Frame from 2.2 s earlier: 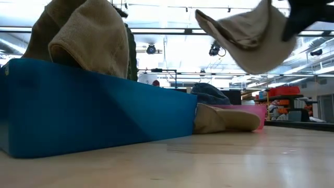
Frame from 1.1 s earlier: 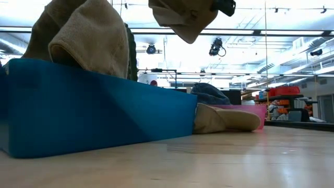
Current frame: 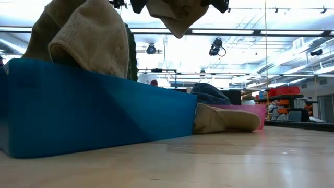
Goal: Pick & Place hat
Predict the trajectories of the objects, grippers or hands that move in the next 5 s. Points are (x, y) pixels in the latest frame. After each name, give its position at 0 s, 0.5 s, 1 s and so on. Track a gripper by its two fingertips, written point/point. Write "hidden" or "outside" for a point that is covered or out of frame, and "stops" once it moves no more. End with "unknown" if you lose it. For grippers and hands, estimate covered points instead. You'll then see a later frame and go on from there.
tan baseball cap: (177, 5) (178, 5) (170, 2) (163, 0) (151, 8) (132, 24) (122, 37) (115, 43) (111, 44) (108, 44) (102, 44)
tan baseball cap: (81, 44) (81, 44) (81, 44) (81, 44) (81, 44) (81, 44) (81, 44) (78, 44) (76, 45) (75, 45) (63, 44)
robot's left gripper: outside outside outside outside outside outside (138, 6)/(138, 6) (135, 24)/(135, 24) (113, 46)/(113, 46) (113, 39)/(114, 37) (102, 41)/(104, 40)
robot's right gripper: (202, 5)/(202, 4) (202, 5)/(202, 5) outside outside outside/(230, 1) (221, 7)/(222, 9) (217, 15)/(218, 15) stops

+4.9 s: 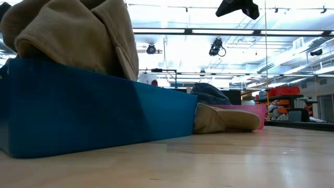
tan baseball cap: (217, 119) (217, 119) (217, 119) (217, 119) (217, 119) (217, 119) (217, 119) (217, 119) (217, 119) (212, 118) (197, 104)
robot's left gripper: (103, 39)/(105, 38) (107, 40)/(110, 38) (110, 30)/(132, 6) (110, 8)/outside (94, 3)/outside outside outside (125, 0)/outside (124, 1)/outside stops
robot's right gripper: (218, 16)/(218, 16) (220, 18)/(220, 18) (222, 19)/(227, 27) (229, 26)/(234, 34) (247, 62)/(255, 69) (248, 83)/(260, 96) (250, 102)/(265, 118) (249, 108)/(264, 123) (247, 116)/(261, 128) (244, 119)/(249, 125) (235, 108)/(236, 109)

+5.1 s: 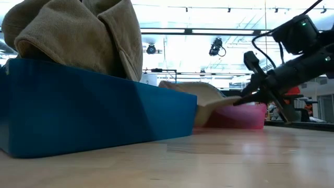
tan baseball cap: (194, 101) (195, 52) (197, 8) hidden hidden hidden (196, 0) (191, 0) (178, 0) (171, 0) (166, 6)
robot's left gripper: (124, 3)/outside (125, 2)/outside outside outside outside outside outside outside outside outside outside
robot's right gripper: (233, 103)/(233, 103) (228, 72)/(228, 73) (232, 27)/(232, 28) (237, 7)/(237, 7) outside/(232, 0) outside (231, 1)/(231, 1) (229, 5)/(229, 6) outside/(231, 0) outside outside

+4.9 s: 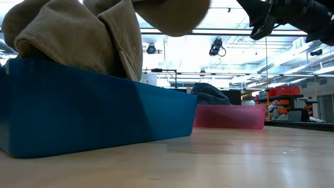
tan baseball cap: (108, 43) (108, 43) (108, 43) (108, 43) (108, 43) (106, 43) (99, 44) stops
tan baseball cap: (164, 0) (162, 22) (145, 33) (131, 43) (136, 50) (135, 54) (136, 54) (135, 61) (135, 59) stops
tan baseball cap: (63, 44) (63, 44) (63, 44) (63, 44) (63, 44) (62, 44) (53, 44) stops
robot's left gripper: outside outside outside (152, 21)/(152, 21) (152, 26)/(152, 26) (134, 39)/(134, 38) (122, 45)/(122, 44) (120, 73)/(120, 73) (123, 45)/(120, 39) (124, 19)/(124, 1) outside
robot's right gripper: outside outside outside/(233, 5) outside/(232, 7) outside/(232, 7) outside/(232, 7) outside/(232, 11) outside/(232, 13) outside/(232, 13) outside/(232, 12) outside

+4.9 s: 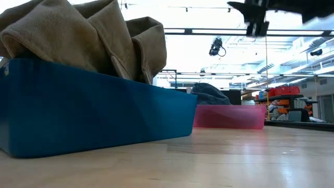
robot's left gripper: outside outside outside (194, 2)/(194, 2) (159, 12)/(159, 12) (128, 18)/(128, 18) (105, 26)/(105, 26) (95, 27)/(95, 27) (89, 35)/(89, 35) (90, 49)/(90, 49) (91, 51)/(91, 51)
robot's right gripper: outside/(228, 4) outside outside outside outside (264, 4)/(264, 4) (260, 9)/(260, 10) (258, 12)/(258, 13) (258, 12)/(258, 13) (258, 12)/(258, 13) (261, 15)/(261, 16)

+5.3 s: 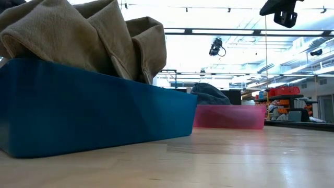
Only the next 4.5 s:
robot's left gripper: (88, 55)/(88, 55) (93, 67)/(93, 67) (91, 51)/(91, 51) stops
robot's right gripper: (262, 15)/(262, 15) (262, 15)/(262, 15) (262, 15)/(261, 16) (262, 15)/(262, 16) (263, 12)/(263, 12) (261, 5)/(260, 5) outside outside outside (276, 31)/(276, 31)

